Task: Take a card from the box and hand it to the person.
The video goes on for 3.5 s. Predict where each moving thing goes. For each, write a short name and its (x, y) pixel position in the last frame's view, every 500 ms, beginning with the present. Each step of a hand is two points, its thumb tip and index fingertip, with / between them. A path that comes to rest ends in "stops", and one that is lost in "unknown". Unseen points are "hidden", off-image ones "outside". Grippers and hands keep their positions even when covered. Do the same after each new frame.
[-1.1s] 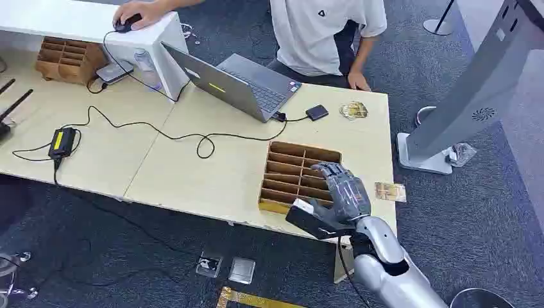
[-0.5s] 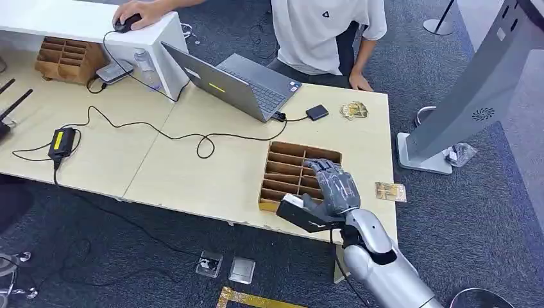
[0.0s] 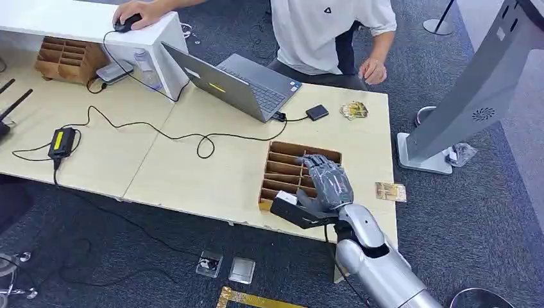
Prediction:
thin brown card: hidden hidden hidden (319, 176) (319, 173) (321, 159) (324, 138) (324, 131)
stack of gold cards: (354, 111) (349, 101) (347, 95) (358, 96) (368, 100) (371, 103) stops
gold patterned card: (354, 111) (349, 103) (346, 98) (347, 99) (347, 99) (347, 99) hidden hidden
robot hand: (298, 192)/(297, 160) (300, 189)/(298, 158) (307, 187)/(306, 161) (319, 183)/(318, 169) (324, 177)/(323, 170) (327, 163)/(326, 155) (332, 143)/(330, 136) (332, 140)/(329, 134)
human hand on the right: (360, 77)/(366, 80) (341, 94)/(353, 104) (337, 88)/(353, 96) (347, 90)/(364, 98) (356, 93)/(374, 100) (348, 107)/(363, 114) (329, 128)/(341, 133) (326, 130)/(338, 135)

